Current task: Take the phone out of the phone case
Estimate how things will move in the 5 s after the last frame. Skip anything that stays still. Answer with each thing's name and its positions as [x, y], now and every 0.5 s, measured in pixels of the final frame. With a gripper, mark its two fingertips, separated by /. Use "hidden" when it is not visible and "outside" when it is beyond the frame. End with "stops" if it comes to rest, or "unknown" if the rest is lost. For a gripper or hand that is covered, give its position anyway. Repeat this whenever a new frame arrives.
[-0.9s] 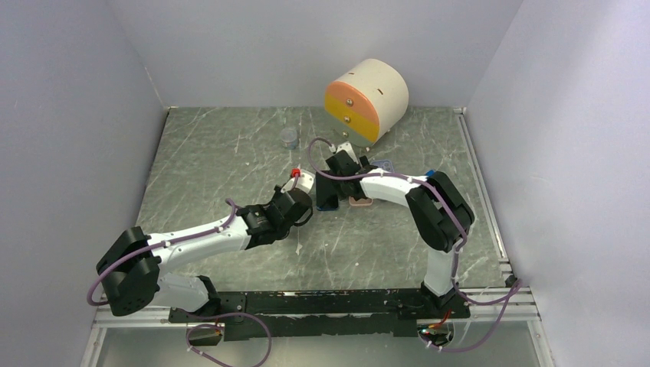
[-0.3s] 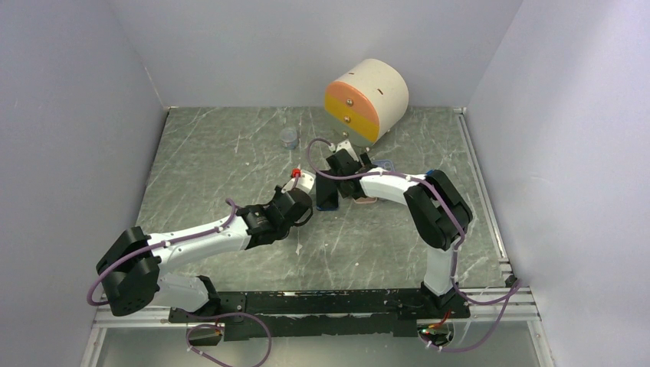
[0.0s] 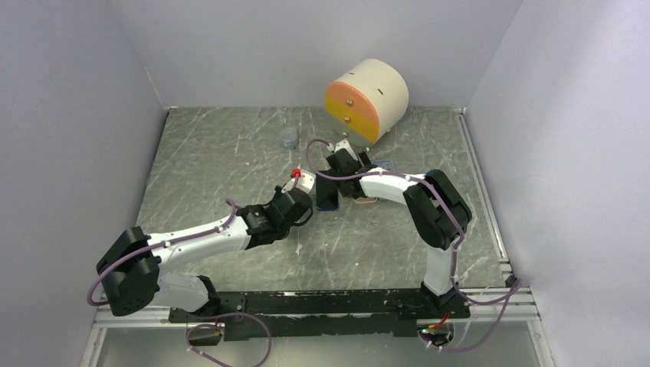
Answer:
robot's left gripper: [283, 202]/[283, 202] [284, 204]/[285, 204] [292, 204]/[293, 204] [297, 199]/[297, 199] [297, 210]/[300, 214] [293, 202]/[307, 214] [288, 205]/[311, 215] [280, 205]/[301, 202] [291, 206]/[310, 200] [295, 201]/[313, 195] [291, 200]/[310, 194]
robot's right gripper: [352, 186]/[372, 176] [348, 183]/[371, 174] [378, 165]/[405, 168] [383, 166]/[410, 169] stops

